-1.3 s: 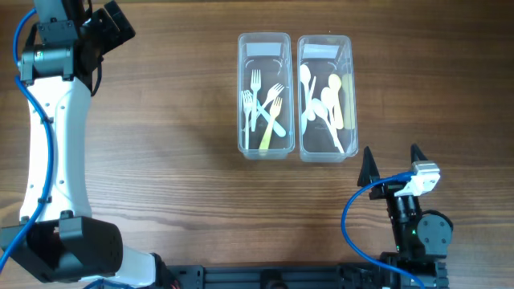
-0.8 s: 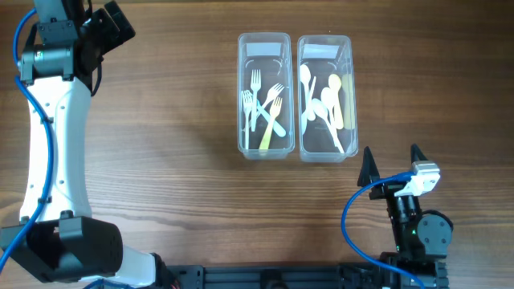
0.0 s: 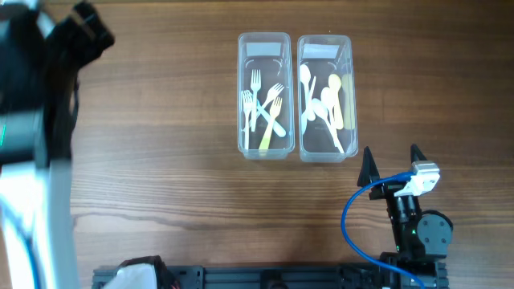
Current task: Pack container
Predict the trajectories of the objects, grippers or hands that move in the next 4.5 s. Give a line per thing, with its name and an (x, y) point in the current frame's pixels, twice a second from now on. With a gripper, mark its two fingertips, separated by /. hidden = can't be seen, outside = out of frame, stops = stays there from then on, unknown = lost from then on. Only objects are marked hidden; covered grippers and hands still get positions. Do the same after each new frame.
robot's left gripper: (39, 40)/(89, 14) (60, 153)/(103, 129) (101, 149)/(137, 136) (122, 154)/(156, 144) (125, 158)/(159, 149) (122, 157)/(162, 151) stops

